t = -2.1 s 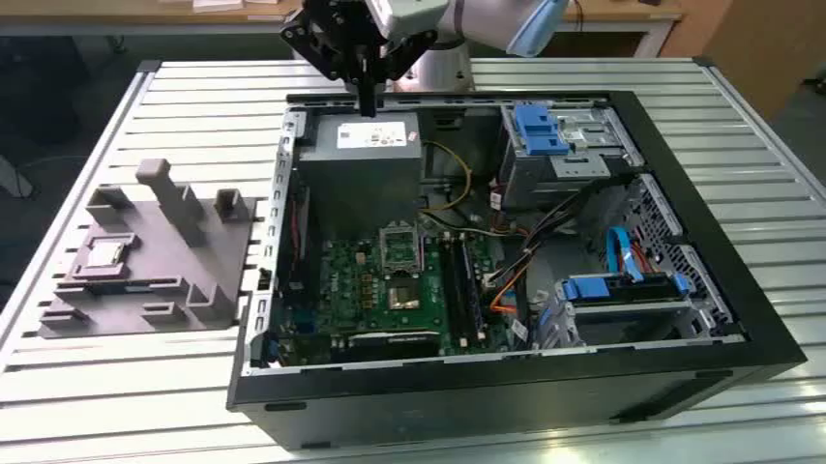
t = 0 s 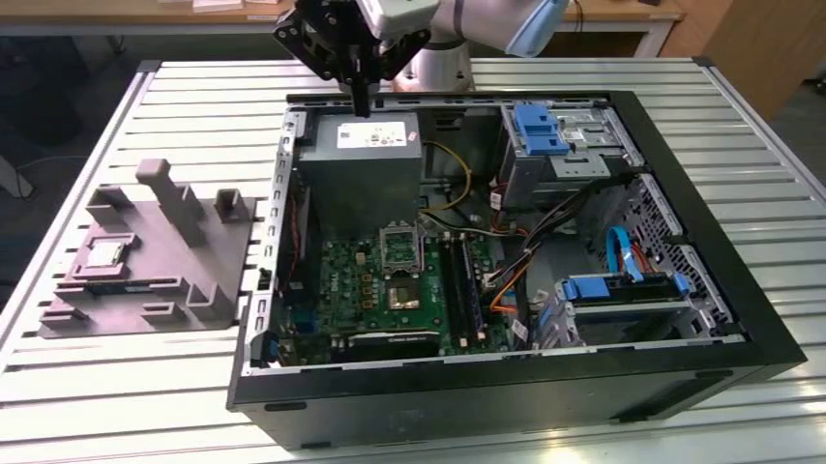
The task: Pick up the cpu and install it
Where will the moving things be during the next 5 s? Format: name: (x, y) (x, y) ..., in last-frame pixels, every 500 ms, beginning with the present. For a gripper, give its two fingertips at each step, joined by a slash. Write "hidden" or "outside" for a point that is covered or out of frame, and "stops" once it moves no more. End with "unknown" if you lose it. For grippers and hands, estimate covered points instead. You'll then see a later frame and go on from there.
gripper: (366, 116)/(365, 116) (364, 116)/(364, 116) (363, 116)/(362, 117) (362, 117)/(361, 117) (361, 117)/(360, 117) (360, 117)/(360, 117) (357, 117)/(356, 117) (354, 117)/(353, 117) (349, 118)/(349, 118) stops

